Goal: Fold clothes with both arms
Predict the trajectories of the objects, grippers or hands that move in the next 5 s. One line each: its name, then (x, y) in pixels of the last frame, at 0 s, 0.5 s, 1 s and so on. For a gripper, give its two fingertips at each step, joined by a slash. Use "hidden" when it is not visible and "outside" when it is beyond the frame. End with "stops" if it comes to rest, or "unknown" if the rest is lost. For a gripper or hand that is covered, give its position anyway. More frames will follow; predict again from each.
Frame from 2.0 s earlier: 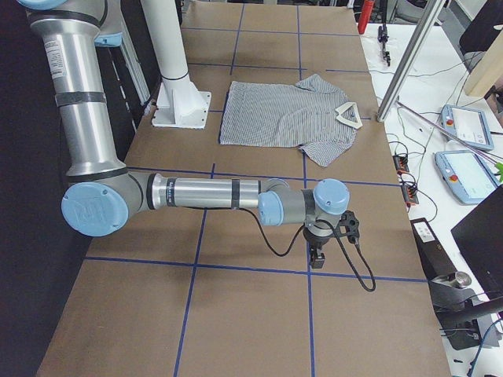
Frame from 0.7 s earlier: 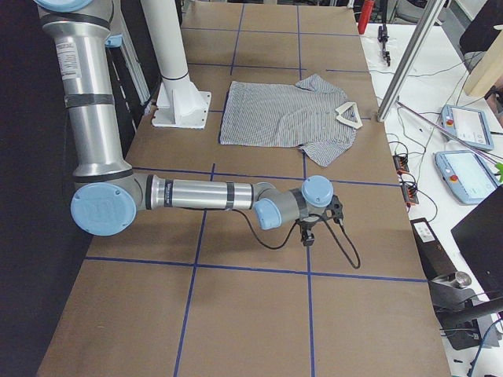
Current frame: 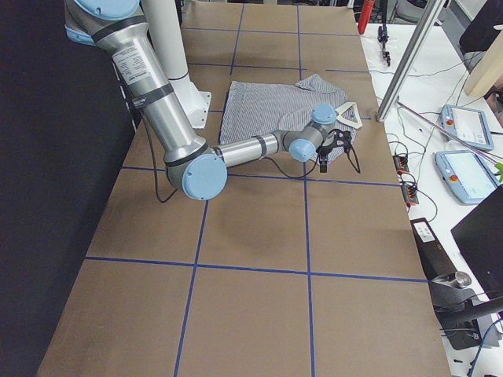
robot's left gripper: (299, 0)/(294, 4) outside/(294, 4) (298, 0)/(293, 4) (298, 0)/(292, 4) (297, 0)/(292, 4) (298, 0)/(292, 4) (297, 1)/(291, 4) (298, 1)/(292, 4) (302, 4)/(297, 7) (311, 25)/(308, 28) (318, 49)/(318, 55)
robot's right gripper: (323, 155)/(323, 172) (328, 151)/(326, 165) (327, 156)/(325, 169) (326, 160)/(324, 170) (325, 164)/(325, 164) (329, 143)/(329, 143) (332, 130)/(332, 130) (332, 131)/(332, 131) (334, 117)/(331, 129) (327, 112)/(323, 129) (324, 117)/(319, 136)

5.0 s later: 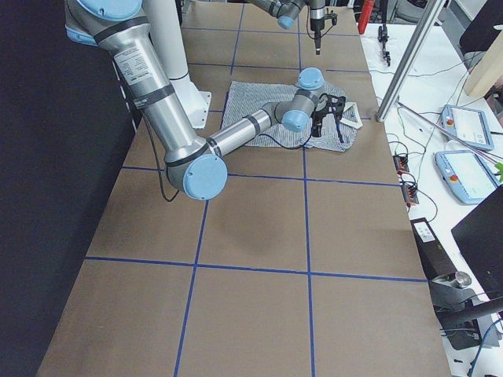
robot's left gripper: (318, 50)/(318, 56) (317, 61)/(318, 67) (315, 72)/(315, 76) (316, 74)/(316, 78) (318, 74)/(317, 78) (318, 76)/(318, 77) (320, 75)/(320, 75) (318, 74)/(318, 77) stops

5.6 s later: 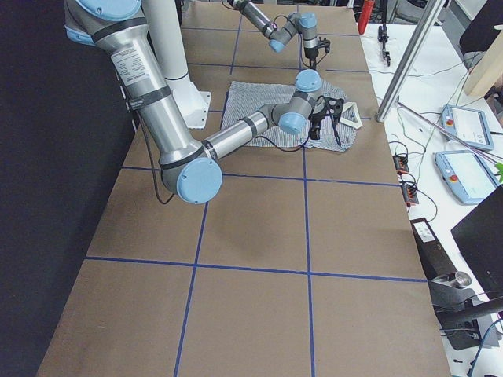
robot's left gripper: (315, 76)/(315, 79) (315, 78)/(315, 80) (318, 79)/(318, 79) (318, 90)/(318, 90) (323, 95)/(323, 96) (317, 91)/(317, 94) (302, 78)/(301, 82) (295, 71)/(294, 74) stops
robot's right gripper: (322, 120)/(318, 138) (322, 120)/(318, 139) (322, 120)/(318, 138) (322, 119)/(318, 138) (322, 119)/(318, 138) (321, 118)/(316, 136) (292, 116)/(285, 132) (251, 121)/(242, 133) (233, 134)/(224, 145) (227, 135)/(218, 145) (226, 138)/(218, 146)

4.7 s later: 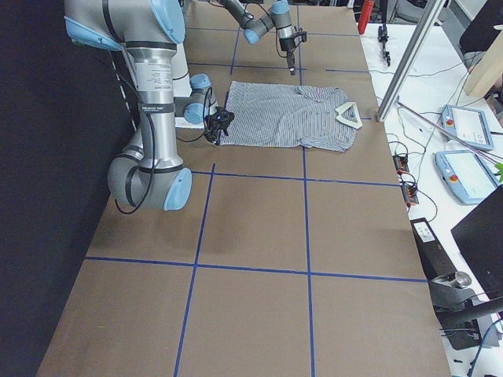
robot's left gripper: (295, 73)/(294, 77) (295, 73)/(294, 77) (295, 73)/(294, 76) (295, 73)/(294, 76) (292, 70)/(292, 73) (266, 68)/(267, 70) (240, 77)/(242, 81) (233, 81)/(234, 85) stops
robot's right gripper: (227, 136)/(217, 145) (225, 140)/(219, 147) (225, 141)/(219, 147) (225, 142)/(223, 144) (226, 138)/(225, 138) (226, 135)/(226, 136) stops

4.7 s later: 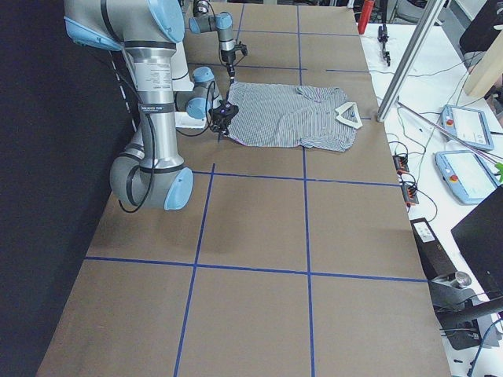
striped polo shirt: (288, 115) (285, 114) (282, 113) (280, 112) (292, 114) (302, 115) (306, 115) stops
robot's left gripper: (233, 84)/(233, 84) (232, 82)/(233, 82) (221, 77)/(221, 77) (220, 71)/(220, 71) (258, 75)/(258, 75) (293, 73)/(293, 73) (305, 74)/(305, 74) (311, 77)/(311, 77) (313, 77)/(313, 78) (315, 80)/(316, 80) (317, 79)/(317, 79)
robot's right gripper: (228, 135)/(227, 135) (228, 133)/(227, 134) (223, 130)/(223, 131) (223, 126)/(223, 126) (259, 122)/(259, 123) (303, 126)/(303, 127) (324, 132)/(323, 132) (331, 138)/(331, 138) (333, 138)/(333, 138) stops

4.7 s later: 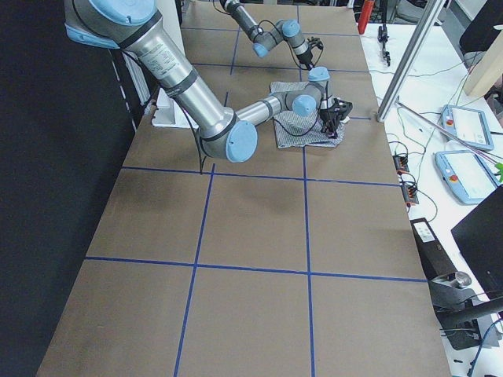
robot's right gripper: (335, 138)/(334, 139) (335, 139)/(335, 139) (335, 138)/(335, 138) (337, 135)/(333, 140) (339, 125)/(330, 137) (313, 126)/(304, 139) (296, 135)/(286, 146) (289, 140)/(281, 150) (279, 144)/(277, 147) (276, 144)/(276, 144) (276, 142)/(276, 143)

